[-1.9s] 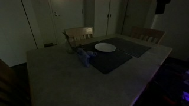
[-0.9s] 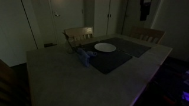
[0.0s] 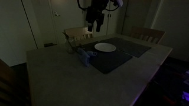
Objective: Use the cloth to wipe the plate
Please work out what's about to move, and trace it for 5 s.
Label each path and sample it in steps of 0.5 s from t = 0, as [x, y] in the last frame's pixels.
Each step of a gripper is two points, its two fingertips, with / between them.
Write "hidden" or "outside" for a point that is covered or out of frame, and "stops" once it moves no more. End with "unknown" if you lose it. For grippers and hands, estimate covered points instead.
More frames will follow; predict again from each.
blue cloth: [86, 56] [86, 56] [86, 56] [86, 56] [86, 56] [85, 57] [86, 56] [91, 52] [99, 45] [107, 38] [114, 33]
gripper: [97, 31]/[91, 31] [90, 40]/[82, 43] [93, 48]/[84, 53] [92, 50]/[82, 54] [92, 52]/[82, 56] [90, 55]/[84, 57] [84, 57]/[83, 57] [91, 49]/[91, 49] [100, 42]/[99, 43] [109, 33]/[108, 33] [115, 29]/[114, 29]

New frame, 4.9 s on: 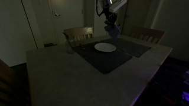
blue cloth: [113, 31] [115, 37] [110, 39] [109, 42] [109, 44] [109, 46] [106, 48] [101, 48] [101, 46] [105, 46] [106, 48]
gripper: [114, 28]/[113, 28] [116, 34]/[115, 34] [111, 37]/[110, 37] [110, 39]/[109, 39] [110, 41]/[109, 41] [110, 44]/[109, 44] [106, 49]/[105, 49] [100, 49]/[100, 48] [102, 45]/[101, 45] [107, 45]/[106, 45] [108, 48]/[107, 48]

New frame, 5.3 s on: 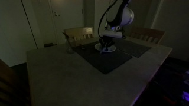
blue cloth: [104, 49] [101, 48] [104, 46] [109, 47] [104, 48] [100, 47] [101, 46] [104, 46] [104, 47] [98, 48] [86, 57]
gripper: [105, 50]/[104, 50] [102, 48]/[101, 47] [105, 47]/[104, 47] [110, 47]/[109, 47] [105, 49]/[104, 49] [101, 48]/[100, 47] [103, 46]/[102, 46] [105, 43]/[104, 43] [106, 48]/[105, 48] [99, 46]/[98, 46] [87, 53]/[85, 53]

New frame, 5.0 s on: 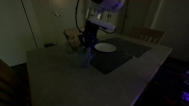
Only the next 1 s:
blue cloth: [86, 57] [87, 63] [84, 62]
gripper: [87, 53]/[85, 53] [89, 62]/[88, 62] [88, 57]/[84, 57]

